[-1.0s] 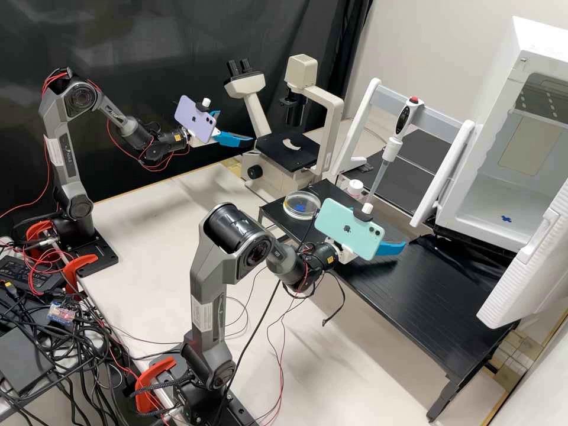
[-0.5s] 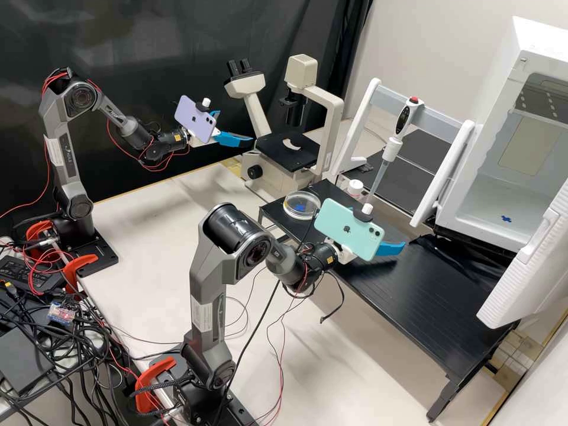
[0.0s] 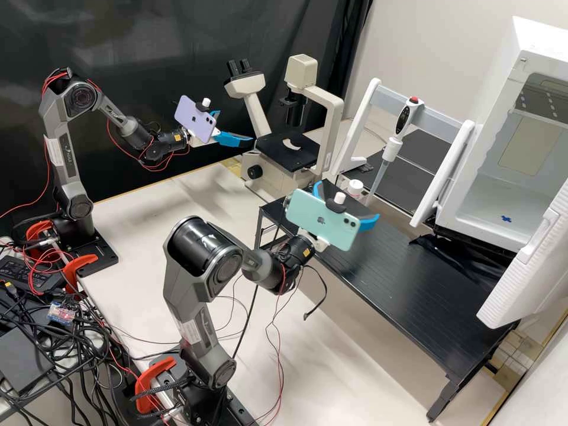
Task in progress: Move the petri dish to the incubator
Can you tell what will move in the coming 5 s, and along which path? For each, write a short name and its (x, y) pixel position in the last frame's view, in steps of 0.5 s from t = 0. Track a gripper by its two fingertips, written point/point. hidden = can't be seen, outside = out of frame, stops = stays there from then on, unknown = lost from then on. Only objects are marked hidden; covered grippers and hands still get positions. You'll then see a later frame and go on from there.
clear petri dish: (302, 205) (302, 205) (302, 205) (302, 205) (302, 205) (304, 204) (339, 216) (427, 233) hidden hidden hidden
robot's right gripper: (377, 217)/(330, 187) (331, 206)/(282, 189) (317, 211)/(287, 201) (321, 211)/(291, 200) (321, 210)/(291, 200) (322, 211)/(293, 200) (357, 225)/(328, 209) (441, 247)/(412, 223) (508, 248)/(479, 219) (527, 241)/(499, 214) (530, 231)/(502, 206)

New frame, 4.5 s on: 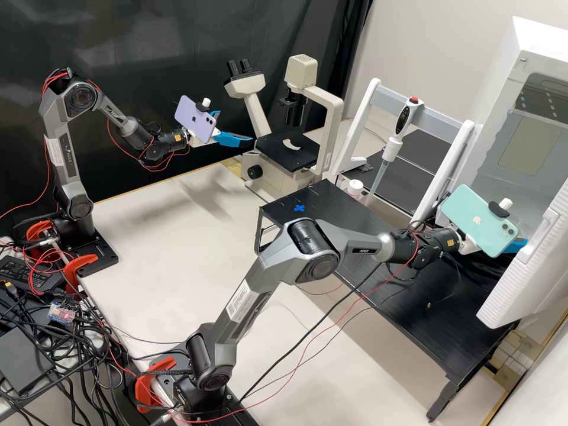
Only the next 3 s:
robot's right gripper: (527, 241)/(499, 214) (530, 231)/(502, 206) (527, 230)/(499, 207) (537, 244)/(492, 207) (530, 246)/(487, 209) (531, 265)/(487, 221) (464, 246)/(416, 203)

